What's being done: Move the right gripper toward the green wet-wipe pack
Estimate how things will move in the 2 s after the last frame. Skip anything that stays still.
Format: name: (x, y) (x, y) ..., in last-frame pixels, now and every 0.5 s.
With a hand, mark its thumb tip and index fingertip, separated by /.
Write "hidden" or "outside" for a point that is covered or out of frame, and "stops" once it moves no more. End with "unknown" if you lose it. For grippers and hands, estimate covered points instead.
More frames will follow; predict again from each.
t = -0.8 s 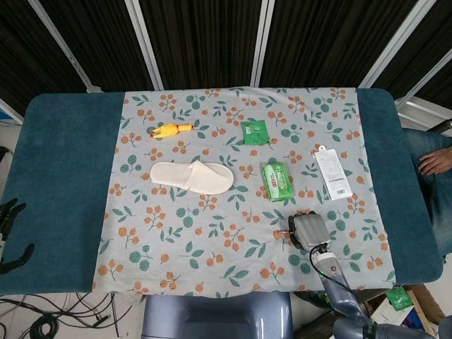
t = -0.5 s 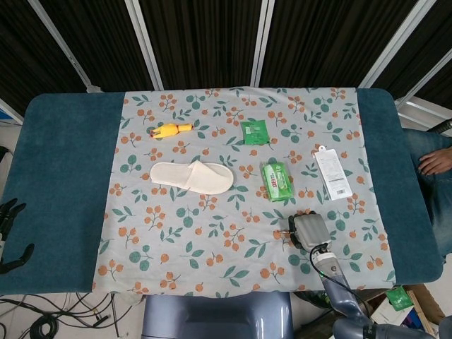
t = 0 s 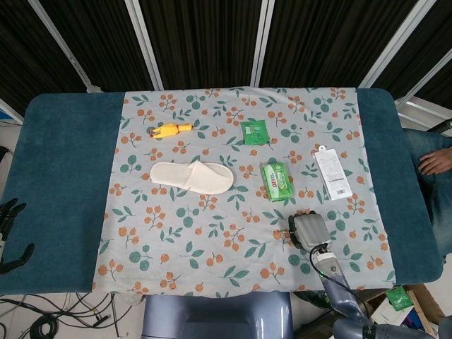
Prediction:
small metal piece: (286, 232) (286, 230) (288, 220) (289, 194) (285, 174)
right robot hand: (292, 234)/(292, 230) (292, 233)/(292, 228) (294, 224)/(294, 219) (295, 197)/(295, 193) (292, 178)/(292, 173)
human hand: (420, 160)/(418, 168) (420, 160)/(419, 168) (420, 160)/(419, 168) (423, 163)/(422, 171) (427, 168)/(427, 174)

